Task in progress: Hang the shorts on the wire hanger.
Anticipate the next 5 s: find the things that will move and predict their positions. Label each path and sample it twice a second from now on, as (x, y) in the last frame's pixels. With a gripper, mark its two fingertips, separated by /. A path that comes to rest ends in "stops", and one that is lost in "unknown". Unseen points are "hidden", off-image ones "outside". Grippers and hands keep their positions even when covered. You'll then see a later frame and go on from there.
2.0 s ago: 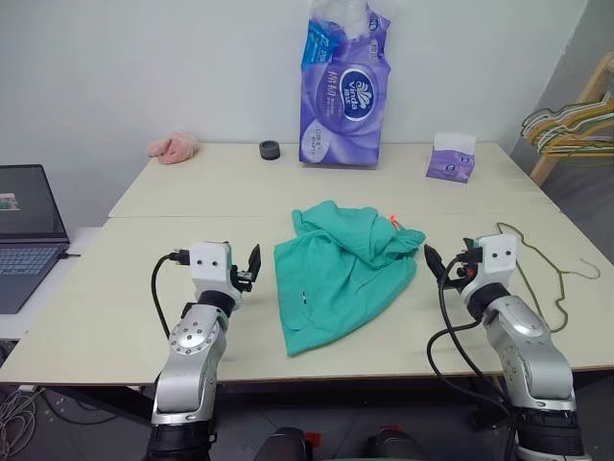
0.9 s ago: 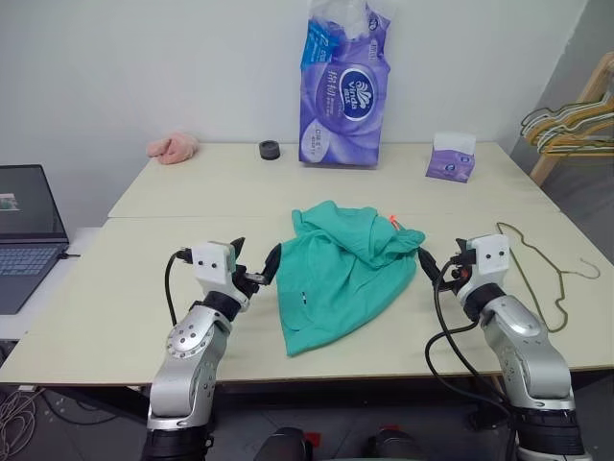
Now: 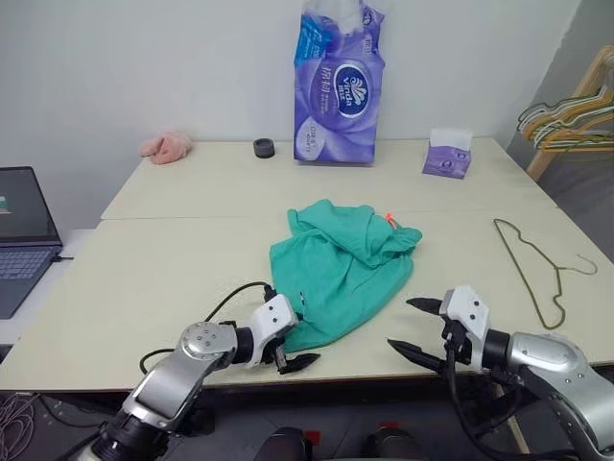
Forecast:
green shorts: (338, 270) (336, 265) (333, 255) (331, 247) (329, 256) (327, 260) (311, 105) (319, 245) (331, 281) (333, 298) (333, 308)
olive green wire hanger: (542, 271) (535, 268) (533, 266) (532, 266) (531, 265) (531, 264) (529, 259) (505, 248) (521, 262) stops
left gripper: (307, 317)/(321, 355) (309, 321)/(313, 329) (294, 298)/(296, 303) (285, 281)/(288, 285) (274, 299)/(277, 303) (263, 367)/(266, 373) outside (258, 327)/(261, 330) (260, 364)/(263, 369) (259, 380)/(254, 404) (305, 302)/(309, 347)
right gripper: (387, 339)/(406, 302) (390, 332)/(409, 293) (390, 305)/(402, 278) (384, 285)/(390, 272) (390, 276)/(392, 270) (401, 264)/(403, 255) (379, 56)/(381, 51) (375, 279)/(376, 275) (399, 326)/(400, 321) (419, 356)/(415, 335) (453, 294)/(462, 254)

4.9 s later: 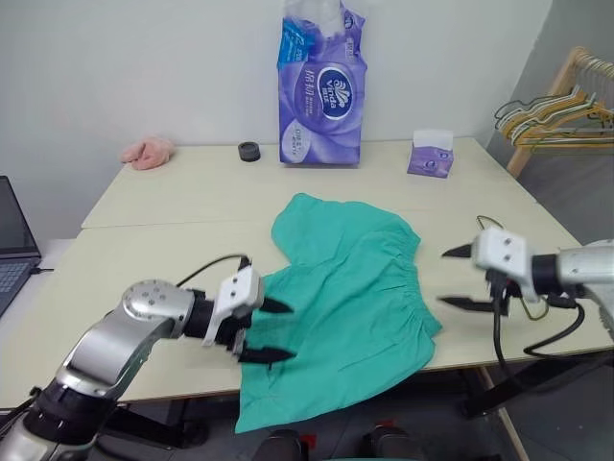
green shorts: (334, 307) (328, 312) (324, 313) stops
olive green wire hanger: (526, 265) (514, 258) (508, 255) (510, 260) (498, 251) (471, 224) (464, 244) (466, 266) (466, 267) (464, 268) (474, 246)
left gripper: (295, 310)/(297, 355) (344, 267)/(353, 311) (348, 267)/(357, 311) (346, 256)/(359, 298) (327, 230)/(345, 267) (280, 194)/(305, 220) (293, 225)/(312, 254) (323, 255)/(336, 292) (333, 256)/(345, 294) (334, 254)/(348, 293) (315, 223)/(335, 257)
right gripper: (437, 299)/(441, 255) (513, 273)/(545, 254) (513, 266)/(541, 253) (525, 269)/(539, 262) (521, 256)/(526, 252) (490, 224)/(495, 219) (481, 243)/(486, 237) (483, 275)/(500, 258) (475, 277)/(498, 254) (476, 269)/(490, 258) (490, 240)/(499, 233)

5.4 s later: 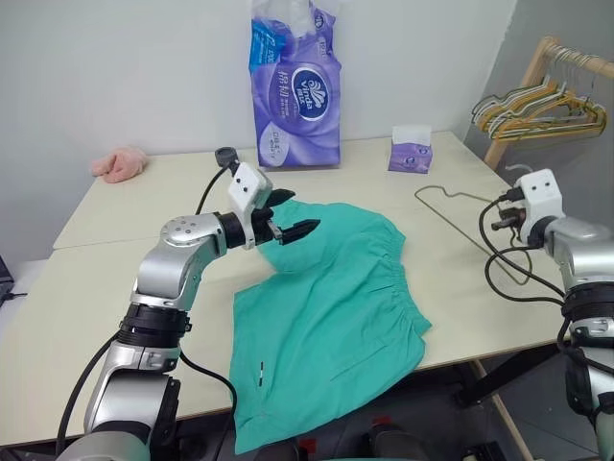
olive green wire hanger: (485, 224) (423, 226) (366, 238) (342, 243) (341, 247) (341, 252) (346, 258) (351, 267) (356, 275) (367, 263) (447, 264)
left gripper: (296, 193)/(321, 221) (285, 216)/(301, 243) (285, 249)/(293, 280) (296, 273)/(302, 299) (297, 280)/(302, 296) (297, 288)/(301, 295) (299, 286)/(302, 292) (301, 288)/(304, 294) (304, 291)/(306, 296) (311, 245)/(318, 271) (294, 247)/(302, 269)
right gripper: (505, 211)/(509, 207) (437, 211)/(439, 208) (378, 222)/(378, 218) (354, 225)/(355, 221) (363, 241)/(364, 221) (375, 262)/(377, 223) (400, 269)/(406, 233) (402, 284)/(405, 262) (404, 299)/(405, 292) (416, 304)/(418, 301) (480, 324)/(481, 320)

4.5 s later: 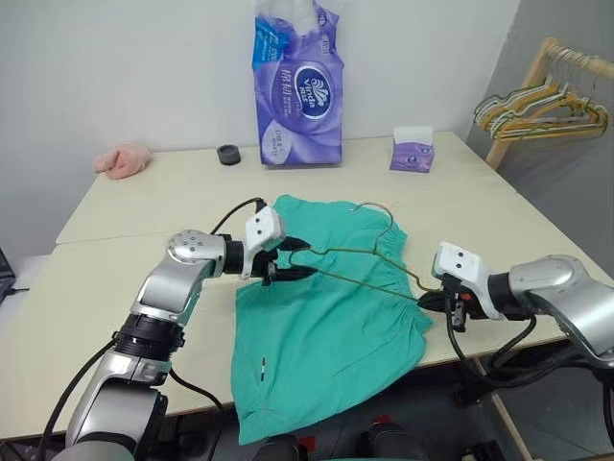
green shorts: (325, 313) (325, 313) (325, 313) (325, 313) (323, 312) (321, 310) (314, 317) (311, 321) stops
olive green wire hanger: (367, 263) (447, 264) (461, 264) (447, 265) (424, 250) (395, 224) (348, 235) (327, 251) (324, 257) stops
left gripper: (311, 245)/(318, 271) (294, 247)/(302, 269) (292, 252)/(300, 275) (287, 247)/(295, 270) (284, 235)/(294, 257) (276, 210)/(292, 232) (273, 186)/(288, 221) (277, 225)/(278, 265) (280, 247)/(282, 278) (283, 261)/(289, 280) (283, 266)/(291, 278)
right gripper: (416, 304)/(418, 301) (480, 324)/(481, 320) (486, 327)/(488, 324) (469, 328)/(471, 324) (445, 308)/(447, 304) (421, 280)/(423, 276) (392, 284)/(394, 279) (382, 292)/(384, 287) (383, 290)/(384, 281) (385, 287)/(386, 273) (414, 296)/(425, 269)

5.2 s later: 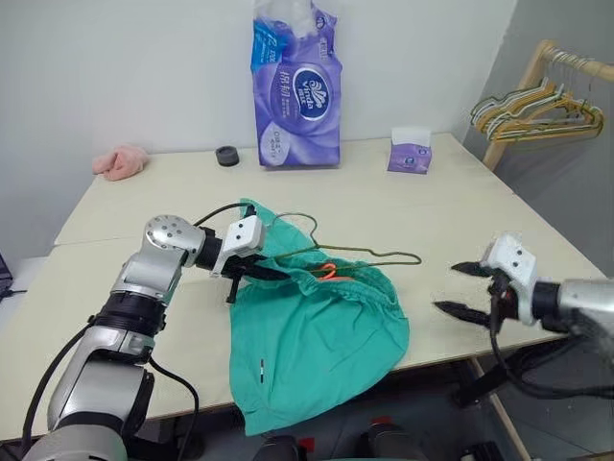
green shorts: (311, 324) (312, 323) (311, 324) (309, 325) (314, 322) (318, 316) (321, 315) (327, 317) (329, 319) stops
olive green wire hanger: (320, 256) (320, 250) (318, 252) (307, 264) (308, 274) (316, 271) (323, 272) (329, 277) (336, 282) (337, 282) (340, 277)
left gripper: (283, 265)/(291, 277) (284, 260)/(292, 271) (281, 262)/(288, 273) (267, 273)/(273, 283) (264, 280)/(268, 289) (266, 280)/(270, 287) (274, 279)/(278, 286) (282, 283)/(286, 290) (289, 286)/(293, 292) (292, 287)/(296, 294) (288, 272)/(294, 288)
right gripper: (433, 303)/(450, 268) (381, 320)/(402, 290) (389, 307)/(400, 296) (396, 300)/(400, 295) (395, 294)/(398, 289) (386, 279)/(390, 272) (368, 287)/(374, 272) (382, 314)/(393, 274) (391, 306)/(402, 274) (384, 300)/(389, 283) (386, 297)/(388, 290)

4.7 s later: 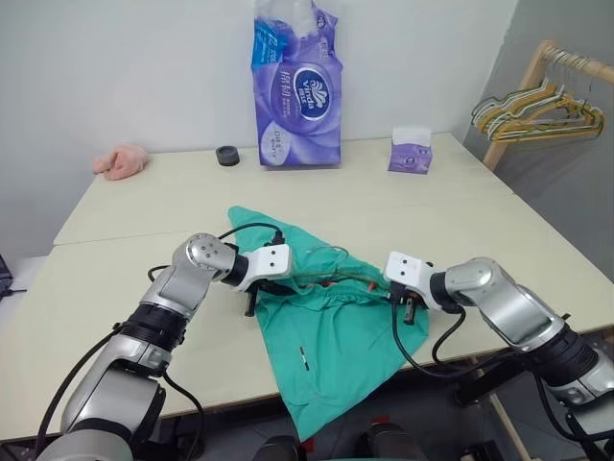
green shorts: (331, 319) (334, 317) (337, 316) (339, 316) (341, 316) (342, 317) (354, 317) (403, 310) (498, 285) (571, 264) (584, 276)
olive green wire hanger: (339, 281) (342, 274) (345, 268) (349, 265) (353, 261) (354, 265) (374, 258) (452, 240) (527, 231) hidden hidden
left gripper: (293, 285)/(296, 292) (284, 264)/(292, 286) (278, 250)/(288, 277) (276, 247)/(282, 264) (274, 245)/(277, 251) (278, 252)/(282, 258) (280, 239)/(287, 250) (311, 228)/(318, 250) (391, 256)/(393, 284) (448, 250)/(450, 282) (485, 226)/(489, 260)
right gripper: (385, 298)/(387, 290) (387, 297)/(389, 291) (389, 296)/(392, 291) (392, 297)/(395, 292) (395, 298)/(398, 293) (395, 305)/(398, 300) (408, 305)/(411, 300) (467, 302)/(470, 297) (524, 299)/(527, 294) outside outside

